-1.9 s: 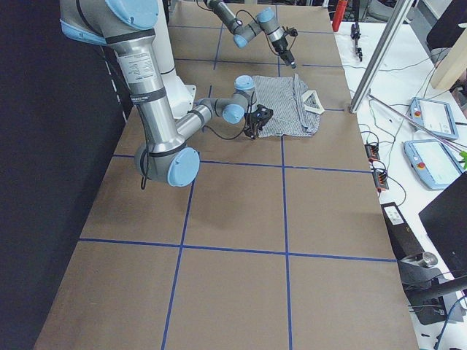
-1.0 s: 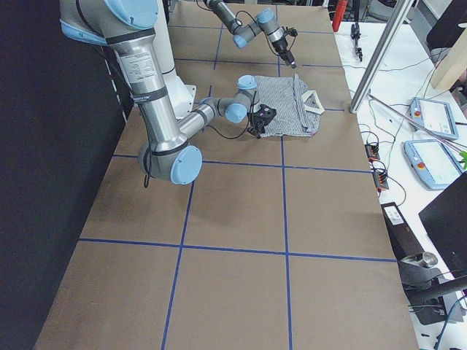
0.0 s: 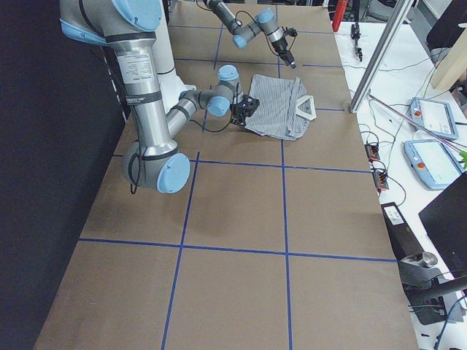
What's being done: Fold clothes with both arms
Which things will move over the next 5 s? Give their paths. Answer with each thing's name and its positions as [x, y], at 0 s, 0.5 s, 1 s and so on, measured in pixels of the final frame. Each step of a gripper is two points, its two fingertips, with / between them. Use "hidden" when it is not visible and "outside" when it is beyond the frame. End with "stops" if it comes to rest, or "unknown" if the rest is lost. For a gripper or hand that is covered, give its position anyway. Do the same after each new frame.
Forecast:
striped shirt with white collar: [279, 107] [261, 112] [243, 116] [233, 119] [233, 119] [233, 119] [233, 119] [233, 119] [236, 115] [241, 111] [248, 107]
robot's left gripper: [289, 67]/[295, 69] [285, 67]/[290, 69] [268, 72]/[272, 73] [248, 76]/[252, 77] [239, 78]/[243, 81] [238, 82]/[242, 85] [241, 83]/[243, 85] [242, 84]/[242, 84] [243, 82]/[243, 82] [253, 78]/[253, 78] [284, 73]/[284, 73]
robot's right gripper: [242, 125]/[242, 126] [196, 115]/[196, 115] [193, 109]/[188, 116] [227, 98]/[217, 111] [245, 99]/[236, 112] [248, 99]/[239, 112] stops

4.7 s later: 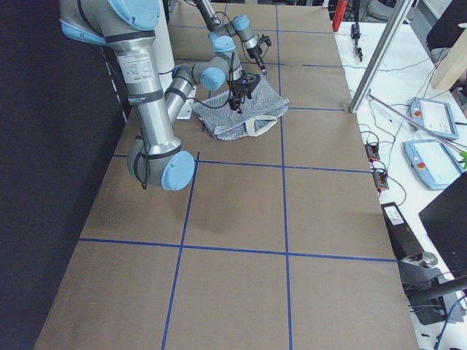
striped shirt with white collar: [243, 109] [252, 105] [261, 101] stops
robot's left gripper: [266, 76]/[266, 76] [299, 72]/[299, 72] [307, 74]/[308, 75] [297, 64]/[298, 66] [293, 61]/[294, 63] [292, 61]/[293, 63] [291, 61]/[293, 63] [291, 61]/[293, 62] [291, 60]/[292, 62] stops
robot's right gripper: [250, 100]/[240, 113] [250, 98]/[241, 112] [251, 96]/[242, 110] [256, 92]/[247, 105] [245, 91]/[240, 103] [235, 94]/[232, 106] [229, 100]/[226, 111] [227, 106]/[224, 117] [225, 115]/[225, 126] [228, 115]/[228, 126] [237, 103]/[237, 113]

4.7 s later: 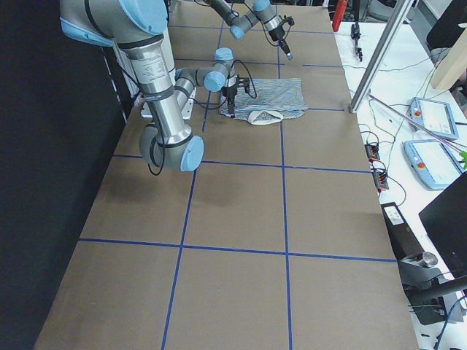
robot's right gripper: [233, 107]/[233, 118] [239, 103]/[239, 113] [240, 106]/[240, 116] [243, 109]/[244, 118] [248, 115]/[249, 125] [250, 115]/[252, 125] [243, 105]/[239, 116] [234, 102]/[229, 110] [229, 105]/[223, 112] [229, 109]/[223, 115] [228, 110]/[223, 115]

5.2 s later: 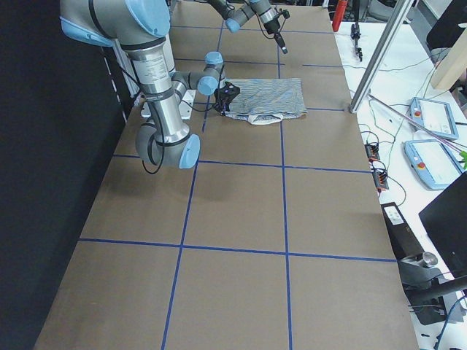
robot's left gripper: [286, 54]/[287, 55] [285, 53]/[287, 54] [286, 53]/[286, 54] [276, 57]/[278, 57] [250, 67]/[252, 68] [233, 76]/[236, 78] [225, 78]/[228, 81] [222, 80]/[224, 82] [222, 81]/[224, 82] [223, 81]/[223, 81] [219, 73]/[219, 73]
robot's right gripper: [228, 111]/[223, 115] [227, 113]/[224, 115] [226, 110]/[226, 111] [226, 107]/[226, 107] [226, 107]/[226, 107] [226, 106]/[226, 107] [226, 106]/[226, 106] [226, 106]/[226, 106] [226, 106]/[226, 106] [226, 107]/[226, 107] [216, 107]/[215, 108]

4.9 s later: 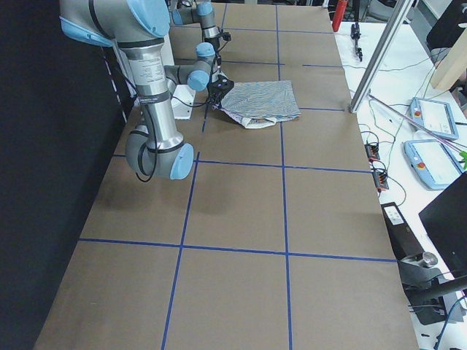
striped shirt with white collar: [258, 102] [256, 104] [254, 107] [257, 107] [260, 107] [264, 106] stops
robot's left gripper: [220, 74]/[220, 74] [217, 71]/[217, 71] [221, 69]/[221, 69] [243, 64]/[243, 64] [263, 72]/[263, 72] [282, 79]/[283, 80] [289, 76]/[292, 79] [281, 80]/[281, 80] [267, 92]/[267, 92] [267, 96]/[267, 96] [281, 94]/[281, 94]
robot's right gripper: [220, 108]/[220, 108] [206, 107]/[206, 107] [219, 102]/[219, 103] [250, 100]/[250, 100] [269, 102]/[269, 102] [288, 110]/[286, 112] [301, 104]/[293, 113] [296, 99]/[286, 111] [290, 102]/[280, 115] stops

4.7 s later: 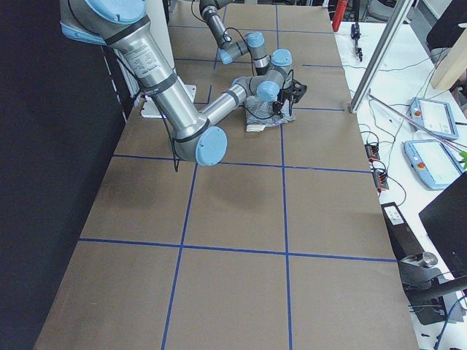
robot's left gripper: [271, 98]/[271, 98] [291, 92]/[291, 92] [302, 83]/[302, 83] [298, 68]/[298, 68] [296, 66]/[296, 66] [295, 65]/[295, 65] [293, 64]/[293, 64] [294, 55]/[294, 55] [297, 34]/[297, 34] [298, 9]/[297, 9] outside/[285, 0]
robot's right gripper: [289, 102]/[279, 114] [287, 102]/[278, 115] [280, 100]/[270, 112] [272, 104]/[267, 111] [276, 106]/[276, 106] [293, 112]/[293, 112] [311, 114]/[311, 114] [318, 129]/[318, 129] [324, 168]/[324, 168] [322, 205]/[323, 214] [299, 211]/[302, 237]

